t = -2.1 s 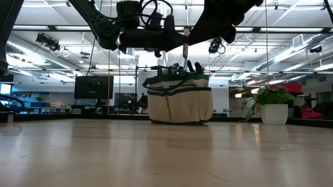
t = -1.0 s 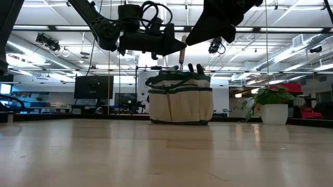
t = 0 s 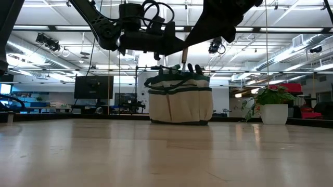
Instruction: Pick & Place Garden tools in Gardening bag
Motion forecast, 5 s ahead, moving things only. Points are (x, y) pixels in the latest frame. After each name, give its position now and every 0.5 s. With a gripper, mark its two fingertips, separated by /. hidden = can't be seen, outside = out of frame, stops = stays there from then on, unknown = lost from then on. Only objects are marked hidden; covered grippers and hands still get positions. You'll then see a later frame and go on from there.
wooden-handled garden tool: (184, 65) (182, 66) (180, 66) (183, 76) (187, 85) stops
robot's left gripper: (186, 47)/(188, 45) (183, 44)/(185, 42) (181, 47)/(183, 46) (185, 61)/(188, 60) (190, 66)/(192, 65) (191, 64)/(194, 61) (182, 48)/(186, 45) (160, 42)/(161, 39) (128, 41)/(127, 38) (108, 51)/(106, 47) (102, 63)/(100, 59)
robot's right gripper: (188, 43)/(188, 43) (188, 43)/(188, 43) (188, 43)/(188, 43) (188, 43)/(188, 43) (189, 45)/(189, 45) (192, 48)/(192, 48) (193, 50)/(193, 50) (195, 38)/(195, 38) (223, 39)/(223, 39) (240, 46)/(240, 46) (245, 56)/(245, 56)

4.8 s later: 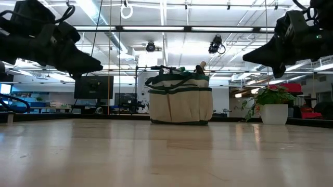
robot's left gripper: (102, 67)/(99, 63) (103, 63)/(101, 60) (102, 63)/(100, 59) (98, 37)/(95, 32) (87, 14)/(83, 8) (85, 11)/(80, 4) (84, 10)/(80, 3) (84, 10)/(80, 3) (85, 11)/(80, 5) (70, 31)/(59, 27) (71, 31)/(61, 26)
robot's right gripper: (244, 57)/(244, 57) (246, 58)/(246, 58) (246, 58)/(246, 58) (253, 29)/(253, 29) (262, 19)/(262, 19) (272, 12)/(272, 12) (268, 17)/(268, 17) (256, 54)/(256, 54) stops

